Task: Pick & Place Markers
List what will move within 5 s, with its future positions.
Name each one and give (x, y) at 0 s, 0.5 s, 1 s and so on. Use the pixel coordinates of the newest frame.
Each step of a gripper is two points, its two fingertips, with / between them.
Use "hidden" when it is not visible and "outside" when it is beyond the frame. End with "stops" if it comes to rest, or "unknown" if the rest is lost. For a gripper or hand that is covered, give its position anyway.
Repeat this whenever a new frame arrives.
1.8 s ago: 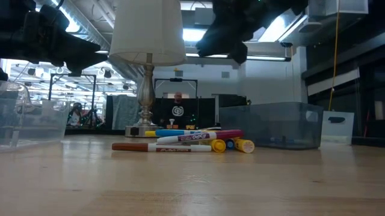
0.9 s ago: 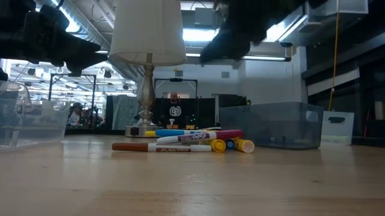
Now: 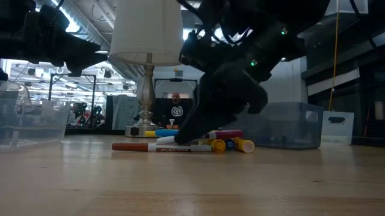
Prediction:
brown Expo marker: (161, 148) (161, 148) (161, 148) (161, 148) (156, 146) (146, 139) (143, 104) (156, 71) (183, 55) (210, 44) (238, 54)
purple Expo marker: (200, 137) (200, 137) (206, 137) (210, 137) (207, 137) stops
light blue Expo marker: (192, 133) (192, 133) (196, 133) (201, 134) stops
robot's right gripper: (174, 142)/(174, 140) (168, 137)/(168, 135) (175, 144)/(175, 141) (175, 156)/(176, 153) (173, 156)/(173, 155) (156, 142)/(157, 141) (139, 115)/(140, 115) (167, 66)/(167, 66) (189, 47)/(189, 47) (218, 41)/(219, 41) (243, 53)/(244, 53)

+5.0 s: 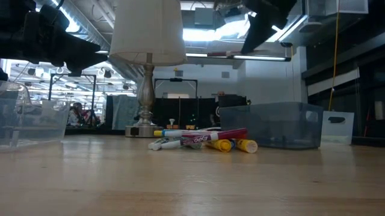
brown Expo marker: (238, 54) (249, 57) (260, 61) (265, 72) (269, 88) (271, 103) (272, 118) (274, 127) (275, 135) (276, 139) (276, 140)
robot's right gripper: (243, 53)/(244, 53) (260, 59)/(261, 59) (261, 60)/(263, 59) (268, 72)/(269, 72) (272, 88)/(274, 88) (268, 88)/(270, 87) (270, 112)/(272, 111) (273, 120)/(275, 120) (274, 128)/(276, 128) stops

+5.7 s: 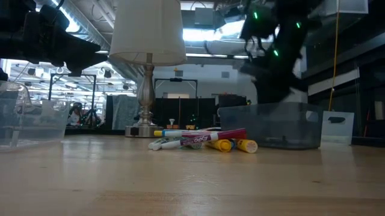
yellow Sharpie highlighter: (245, 145) (245, 145) (245, 145) (245, 145) (245, 145) (245, 145) (245, 145) (245, 145) (246, 145) (251, 145) (259, 144)
robot's right gripper: (258, 113)/(263, 114) (224, 50)/(229, 52) (219, 42)/(224, 44) (227, 50)/(228, 50) (227, 55)/(224, 57) (219, 72)/(217, 71) (207, 91)/(204, 87) (214, 109)/(210, 104) (221, 126)/(217, 121) (236, 136)/(232, 131) (234, 143)/(231, 139)

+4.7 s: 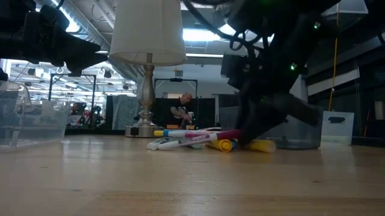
purple Expo marker: (201, 140) (198, 139) (199, 139) (197, 138) (196, 132) (188, 142) (184, 143) stops
pink Expo marker: (205, 136) (199, 136) (199, 136) (199, 136) (199, 114) (201, 93) (188, 93) (178, 83) (183, 69) (188, 55) (201, 54)
robot's right gripper: (238, 144)/(234, 138) (234, 144)/(232, 141) (235, 144)/(232, 141) (232, 141)/(231, 139) (230, 120)/(229, 117) (228, 99)/(228, 96) (217, 105)/(217, 102) (205, 96)/(206, 94) (190, 79)/(190, 78) (204, 72)/(205, 70) (225, 64)/(227, 62)

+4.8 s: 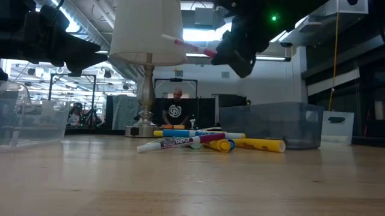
pink Expo marker: (191, 47) (217, 65) (244, 85) (259, 95) (265, 104) (271, 119) (278, 134) (282, 143) stops
robot's right gripper: (214, 61)/(216, 59) (239, 76)/(241, 75) (262, 90)/(263, 89) (275, 99)/(277, 98) (284, 106)/(285, 104) (288, 109)/(289, 108) (287, 110)/(289, 107) (277, 105)/(279, 102) (259, 95)/(262, 93) (229, 82)/(231, 80) (205, 75)/(204, 76)

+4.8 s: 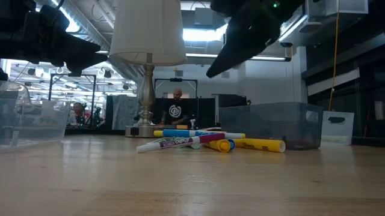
robot's right gripper: (207, 75)/(207, 75) (209, 76)/(207, 79) (202, 79)/(199, 83) (201, 81)/(199, 84) (201, 79)/(198, 82) (198, 103)/(195, 100) (191, 118)/(185, 112) (185, 139)/(178, 130) (188, 141)/(181, 134) (187, 152)/(181, 145) (184, 149)/(182, 147)

